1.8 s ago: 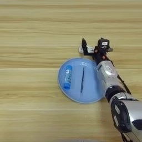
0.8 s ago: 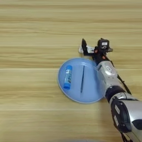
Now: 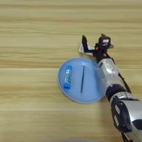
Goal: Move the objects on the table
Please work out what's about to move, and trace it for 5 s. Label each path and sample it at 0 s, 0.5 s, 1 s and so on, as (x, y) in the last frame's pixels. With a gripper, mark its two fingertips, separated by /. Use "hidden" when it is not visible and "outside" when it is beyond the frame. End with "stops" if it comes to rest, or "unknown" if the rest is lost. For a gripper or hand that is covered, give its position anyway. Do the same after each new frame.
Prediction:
black robot gripper: (83, 35)/(102, 34) (80, 29)/(98, 24) (78, 33)/(95, 23) (82, 43)/(96, 32) (85, 48)/(99, 37) (87, 51)/(100, 41) (87, 51)/(101, 43) (87, 54)/(99, 47) (89, 57)/(102, 49) (90, 57)/(100, 49) (91, 56)/(99, 50)

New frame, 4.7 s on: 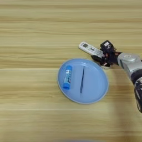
white remote control: (92, 50) (92, 50) (87, 52) (84, 51) (80, 43) (76, 54) (74, 68) (74, 75) stops
round blue plate: (83, 81) (83, 81) (82, 82) (80, 84) stops
blue glue stick: (68, 77) (68, 77) (67, 78) (64, 80) stops
thin black tweezers: (83, 80) (83, 80) (81, 81) (79, 83) stops
black robot gripper: (91, 56)/(99, 50) (91, 56)/(98, 50) (86, 58)/(93, 51) (82, 57)/(89, 51) (80, 51)/(86, 43) (78, 62)/(81, 52) (79, 77)/(80, 64) (79, 84)/(79, 70) (78, 82)/(79, 64) (79, 74)/(82, 54) (82, 62)/(87, 45)

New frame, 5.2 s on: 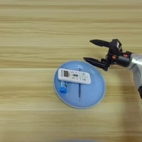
small silver cube with black top: (105, 64) (105, 64) (105, 64) (105, 64) (105, 64) (104, 63) (101, 59) (95, 51) (92, 55) stops
black robot gripper: (83, 58)/(90, 41) (90, 57)/(97, 41) (93, 61)/(101, 47) (95, 66)/(104, 52) (98, 68)/(106, 56) (99, 68)/(105, 59) (97, 62)/(103, 55) (90, 54)/(97, 47) (87, 58)/(94, 51) (87, 58)/(95, 50) (85, 57)/(95, 46)

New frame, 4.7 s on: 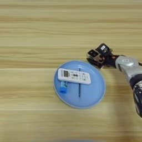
white remote control: (75, 76) (75, 76) (75, 76) (75, 76) (75, 76) (75, 76) (75, 76) (75, 77) (75, 78) (76, 60) (86, 40)
black robot gripper: (87, 58)/(95, 49) (84, 56)/(95, 45) (81, 51)/(91, 37) (77, 53)/(86, 36) (76, 64)/(80, 45) (76, 78)/(76, 58) (75, 85)/(74, 64) (75, 87)/(75, 68) (75, 87)/(76, 71) (75, 68)/(79, 56) (82, 47)/(90, 37)

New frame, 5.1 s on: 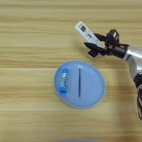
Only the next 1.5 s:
white remote control: (89, 36) (100, 34) (111, 44) (112, 49)
black robot gripper: (84, 43)/(92, 34) (95, 40)/(104, 33) (106, 50)/(116, 43) (107, 54)/(117, 48)

